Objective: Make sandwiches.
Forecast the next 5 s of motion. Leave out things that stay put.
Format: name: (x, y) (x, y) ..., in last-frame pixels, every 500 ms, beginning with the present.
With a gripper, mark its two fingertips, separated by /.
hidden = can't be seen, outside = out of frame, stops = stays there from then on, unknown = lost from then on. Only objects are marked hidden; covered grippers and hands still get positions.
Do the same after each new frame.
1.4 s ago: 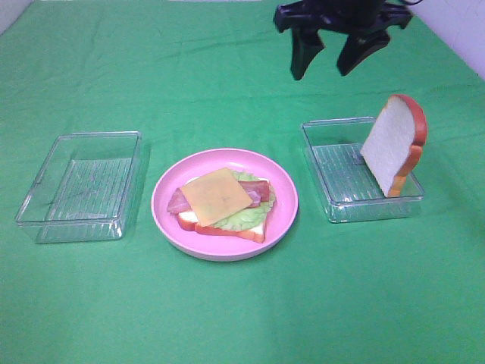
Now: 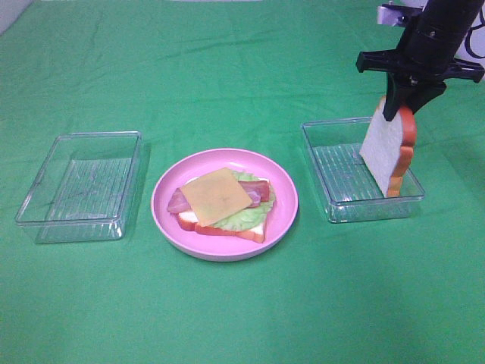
white bread slice: (389, 146) (362, 108) (292, 138) (215, 162) (197, 180) (205, 191) (209, 194) stops
black robot gripper: (389, 120)/(409, 115) (369, 80)/(391, 77) (305, 107)/(326, 109) (236, 135)/(255, 144) (221, 155)/(239, 167) (222, 162)/(257, 188) (294, 163)/(321, 188) (382, 164)/(394, 182) outside outside outside

